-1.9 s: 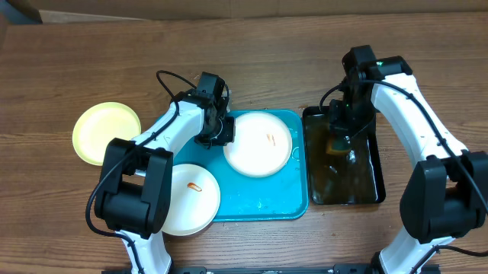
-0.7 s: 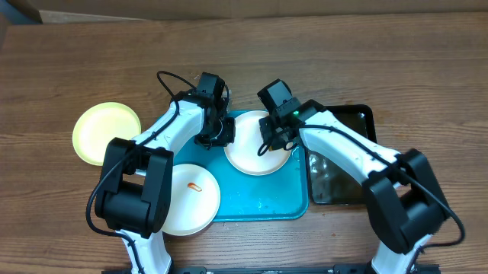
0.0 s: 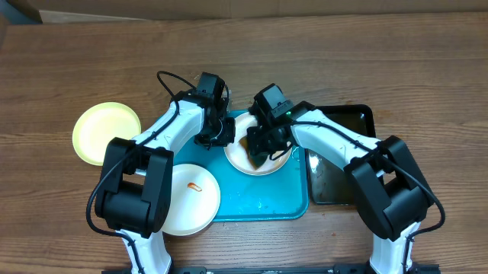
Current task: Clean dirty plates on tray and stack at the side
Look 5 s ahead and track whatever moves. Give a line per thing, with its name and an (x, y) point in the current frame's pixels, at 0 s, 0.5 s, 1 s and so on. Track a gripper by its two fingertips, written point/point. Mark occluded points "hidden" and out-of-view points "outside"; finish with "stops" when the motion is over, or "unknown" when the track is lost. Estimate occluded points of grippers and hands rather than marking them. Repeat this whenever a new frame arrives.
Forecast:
pinkish-white plate: (258, 142) (258, 142) (259, 142) (262, 143) (279, 123) (299, 100) (345, 104) (346, 110) (275, 115) (193, 120) (112, 126)
green and yellow sponge: (255, 150) (271, 128) (298, 129) (337, 145) (343, 146) (345, 145) hidden hidden hidden hidden (345, 145)
robot's left gripper: (226, 142)/(228, 142) (226, 144)/(228, 144) (224, 144)/(230, 144) (229, 145)/(232, 145) (224, 137)/(224, 137) (261, 84)/(261, 84) (333, 92)/(333, 93) (330, 93)/(330, 93) (253, 91)/(253, 91) (127, 98)/(128, 98) (76, 145)/(76, 145)
robot's right gripper: (250, 151)/(250, 151) (273, 121)/(273, 121) (316, 121)/(316, 121) (340, 140)/(349, 142) (357, 102)/(388, 117) (411, 100)/(440, 125) (414, 96)/(442, 121) stops

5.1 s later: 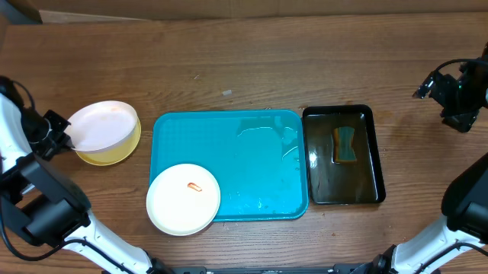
cream-white plate: (183, 199) (183, 199) (183, 199) (183, 199) (183, 199) (183, 199) (186, 187) (205, 166) (226, 158) stops
robot's left gripper: (73, 147)/(74, 147) (81, 154)/(96, 131) (136, 147)/(144, 136) (130, 198)/(143, 187) (138, 207)/(145, 199) (145, 213)/(149, 209) (158, 211)/(158, 211) (174, 181)/(175, 180) (184, 172)/(206, 166) (194, 181)/(214, 176) (198, 186)/(209, 184)
robot's right gripper: (414, 96)/(442, 121) (414, 96)/(442, 121) (414, 96)/(442, 121) (414, 96)/(442, 121) (414, 96)/(442, 121) (414, 96)/(442, 121) (414, 96)/(443, 121) (414, 96)/(443, 121) (414, 96)/(442, 121) (414, 96)/(442, 121) (418, 87)/(446, 111)

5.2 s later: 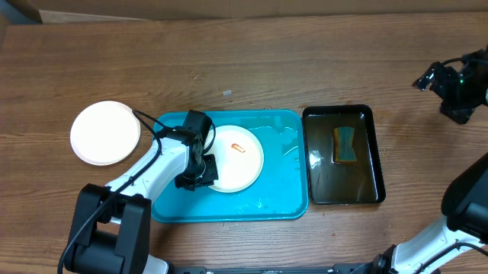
cream-white plate: (229, 158) (230, 175) (228, 181) (229, 178) (235, 162) (237, 150) (239, 152) stops
green and yellow sponge: (345, 145) (345, 145) (345, 145) (345, 145) (344, 145) (344, 145) (336, 142) (289, 140) (267, 147) (253, 157) (246, 162)
robot's left gripper: (200, 184)/(207, 183) (193, 181)/(199, 180) (193, 171)/(199, 169) (196, 166)/(203, 164) (201, 159)/(205, 158) (203, 157)/(204, 156) (206, 160)/(206, 160) stops
robot's right gripper: (411, 85)/(437, 110) (366, 118)/(394, 136) (332, 142)/(361, 147) (330, 145)/(353, 148) (343, 150)/(343, 150) (345, 141)/(345, 141) (342, 145)/(342, 145) (285, 133)/(285, 133) (265, 148)/(265, 148) (245, 154)/(245, 154) (234, 155)/(234, 155)

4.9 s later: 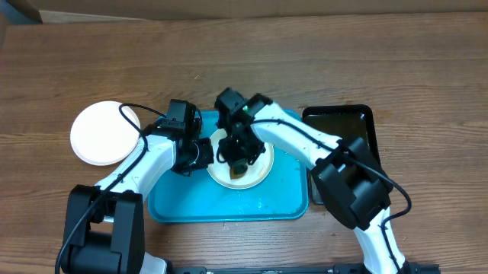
cream-white plate: (240, 155) (240, 155) (240, 155) (242, 155) (250, 129) (263, 111) (300, 120) (314, 121) (246, 88) (153, 114) (85, 146)
green and yellow sponge: (239, 167) (278, 143) (339, 140) (342, 142) (342, 142) (342, 142) hidden hidden (342, 142) stops
robot's left gripper: (206, 162)/(207, 161) (204, 163)/(209, 161) (204, 163)/(210, 161) (206, 165)/(217, 163) (212, 166)/(212, 166) (228, 95)/(228, 95) (299, 108)/(299, 108) (318, 117)/(318, 118) (223, 79)/(223, 79) (98, 136)/(98, 136) (70, 167)/(83, 140)
robot's right gripper: (235, 163)/(235, 163) (280, 138)/(280, 138) (338, 138)/(340, 138) (334, 132)/(356, 137) (378, 103)/(409, 122) (388, 89)/(417, 109) (389, 84)/(418, 104) stops

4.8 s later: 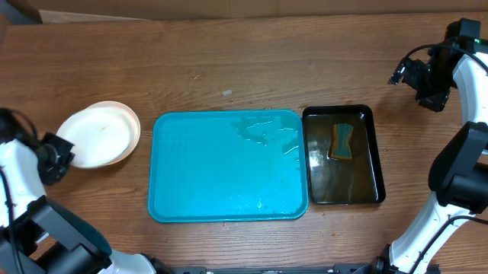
cream-white plate: (94, 138) (75, 157) (62, 170) (55, 177) stops
robot's left gripper: (69, 164)/(72, 158) (106, 138)/(127, 114) (111, 129)/(132, 111) (156, 106)/(188, 95) (208, 104)/(243, 105) (212, 105)/(247, 106) stops
robot's right gripper: (389, 83)/(418, 103) (389, 83)/(418, 103) (389, 83)/(418, 103) (389, 83)/(418, 103) (389, 83)/(418, 103) (389, 57)/(423, 76) (388, 83)/(440, 80) (422, 154)/outside (361, 157)/(408, 140) (340, 161)/(377, 151) (340, 161)/(377, 151)

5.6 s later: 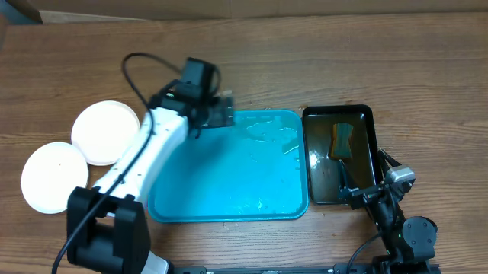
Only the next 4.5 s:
pinkish-white plate: (105, 133) (105, 133) (105, 133) (105, 133) (112, 124) (120, 114) (120, 114) hidden hidden hidden
cream-white plate: (55, 177) (55, 177) (55, 177) (55, 177) (67, 172) (81, 161) (92, 132) (110, 121) (120, 114) (120, 114)
robot's left gripper: (190, 119)/(226, 114) (79, 150)/(96, 131) (78, 165)/(90, 147) (83, 166)/(97, 151) (93, 154)/(100, 147) (106, 147)/(106, 147) (122, 107)/(122, 107) (135, 112)/(166, 98) (144, 110)/(171, 97) (118, 129)/(158, 106)

